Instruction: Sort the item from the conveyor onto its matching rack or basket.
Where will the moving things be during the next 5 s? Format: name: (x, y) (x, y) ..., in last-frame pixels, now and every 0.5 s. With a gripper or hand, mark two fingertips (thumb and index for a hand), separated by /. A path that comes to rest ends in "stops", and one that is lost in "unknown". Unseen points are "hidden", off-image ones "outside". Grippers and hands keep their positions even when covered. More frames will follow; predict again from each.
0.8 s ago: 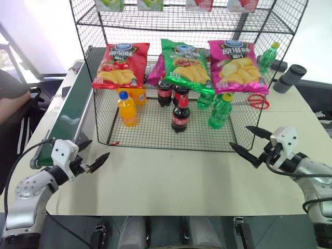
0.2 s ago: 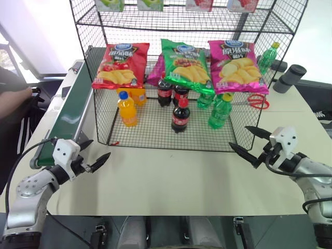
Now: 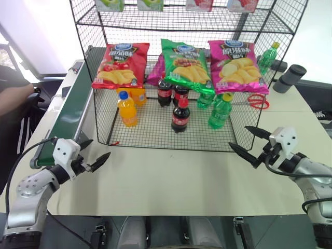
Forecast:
cola bottle with red cap: (181, 115) (181, 115) (181, 115) (116, 101) (51, 87) (39, 54) (80, 38) (86, 49) (80, 59) (72, 72) (63, 89)
left gripper: (93, 140)/(111, 152) (94, 137)/(111, 150) (94, 136)/(112, 149) (95, 136)/(112, 149) (96, 136)/(113, 149) (97, 136)/(115, 149) (75, 127)/(96, 133) (55, 121)/(80, 122) (50, 122)/(77, 122) (49, 122)/(75, 122) (47, 123)/(73, 123)
right gripper: (244, 126)/(228, 142) (244, 126)/(228, 143) (242, 128)/(226, 143) (241, 128)/(225, 143) (240, 128)/(224, 143) (238, 127)/(223, 143) (234, 127)/(218, 142) (218, 127)/(204, 144) (196, 133)/(183, 153) (182, 139)/(170, 162) (177, 142)/(166, 166)
human hand: outside outside (155, 106)/(167, 109) (96, 78)/(107, 79) (37, 50)/(48, 48) (27, 24)/(37, 22) (68, 21)/(77, 19) outside outside outside outside

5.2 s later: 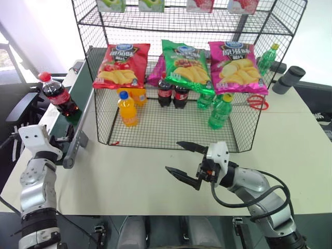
cola bottle with red cap: (59, 96) (48, 118) (41, 125) (108, 130) (165, 136) (168, 139) (177, 129) (181, 117) (177, 110) stops
left gripper: (45, 125)/(72, 125) (43, 125)/(68, 122) (41, 126)/(63, 123) (104, 130)/(124, 140) (159, 135)/(175, 156) (163, 137)/(179, 157) (154, 131)/(165, 151) (129, 127)/(143, 142) (127, 128)/(142, 143) (134, 123)/(149, 139) (120, 124)/(136, 139)
right gripper: (176, 142)/(165, 167) (174, 144)/(163, 169) (175, 144)/(165, 169) (173, 134)/(161, 158) (173, 126)/(160, 150) (175, 127)/(161, 147) (182, 119)/(168, 134) (189, 109)/(174, 118) (186, 105)/(171, 112) (187, 102)/(170, 113) (217, 115)/(201, 130)

